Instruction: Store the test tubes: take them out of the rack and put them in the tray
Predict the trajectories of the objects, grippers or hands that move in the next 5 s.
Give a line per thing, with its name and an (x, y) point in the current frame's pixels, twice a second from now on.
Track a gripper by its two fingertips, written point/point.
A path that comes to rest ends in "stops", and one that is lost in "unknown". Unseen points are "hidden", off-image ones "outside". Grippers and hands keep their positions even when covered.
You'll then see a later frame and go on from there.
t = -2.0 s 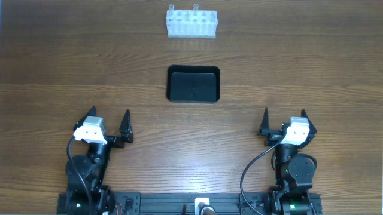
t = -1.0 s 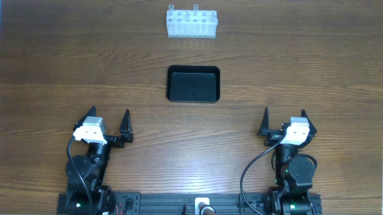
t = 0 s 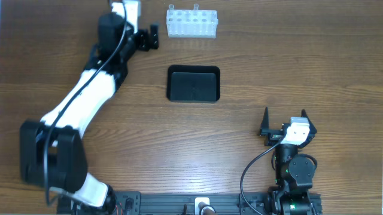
clear test tube: (172, 17) (172, 17) (172, 17) (172, 17) (172, 17) (172, 17) (172, 17) hidden hidden hidden (176, 76)
left gripper: (121, 21)/(155, 24) (147, 11)/(178, 12) (157, 8)/(180, 8) (164, 10)/(177, 10) (169, 11)/(175, 11) (169, 11)/(174, 11) (169, 11)/(174, 11) outside outside outside (174, 68)/(179, 69)

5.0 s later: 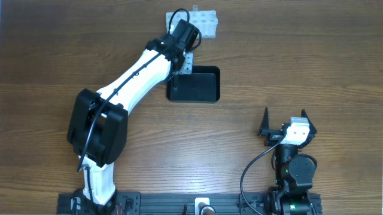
clear test tube: (176, 76) (175, 84) stops
left gripper: (174, 68)/(179, 69) (172, 75)/(178, 76) (169, 70)/(180, 72) (178, 18)/(191, 19) (186, 22)/(197, 23) (190, 22)/(198, 23) (190, 19)/(197, 20) (190, 16)/(195, 17) (183, 15)/(188, 16) (162, 30)/(168, 31) (179, 68)/(185, 69)

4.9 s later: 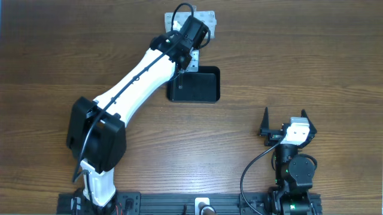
clear test tube: (181, 74) (183, 81) (183, 83) stops
left gripper: (179, 67)/(184, 67) (181, 73)/(186, 74) (145, 43)/(166, 43) (109, 12)/(146, 13) (89, 29)/(131, 30) (80, 78)/(119, 78) (85, 103)/(121, 104) (90, 106)/(125, 108) stops
right gripper: (266, 107)/(303, 109) (266, 107)/(303, 109) (266, 107)/(303, 109) (266, 107)/(303, 109) (266, 107)/(303, 109) (266, 107)/(303, 109) (266, 107)/(303, 109) (266, 107)/(303, 109) (266, 107)/(304, 109) (267, 106)/(304, 108) (262, 88)/(301, 90)

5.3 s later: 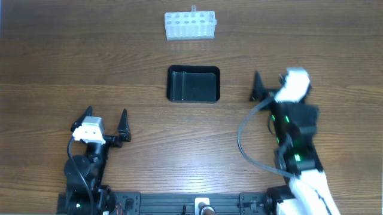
right gripper: (257, 71)/(297, 72) (197, 45)/(235, 43) (177, 21)/(214, 18) (172, 13)/(205, 11) (177, 12)/(201, 10) (183, 11)/(199, 10) (188, 11)/(197, 11) (191, 11)/(196, 11) (191, 11)/(196, 11) outside outside

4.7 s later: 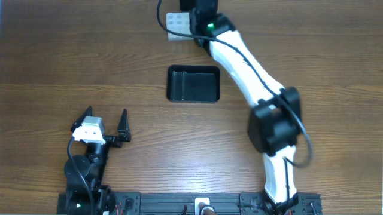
clear test tube: hidden hidden (199, 77) (195, 83) (196, 86) (201, 90) (204, 92) stops
right gripper: outside outside (196, 70)/(202, 70) (193, 76)/(200, 76) (194, 70)/(205, 70) (202, 31)/(226, 31) (206, 12)/(234, 11) (208, 19)/(225, 19) (212, 23)/(218, 23) (211, 25)/(217, 25) (210, 30)/(216, 30)

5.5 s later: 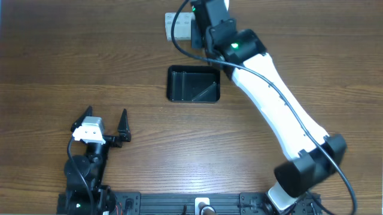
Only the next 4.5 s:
clear test tube: hidden (198, 80) (195, 88) (198, 91) stops
right gripper: (209, 35)/(215, 35) (196, 72)/(202, 72) (195, 78)/(203, 78) (208, 32)/(231, 30) (269, 14)/(312, 14) (286, 72)/(330, 79) (282, 94)/(322, 101) (277, 101)/(314, 107) (272, 105)/(308, 111) (270, 106)/(306, 110)

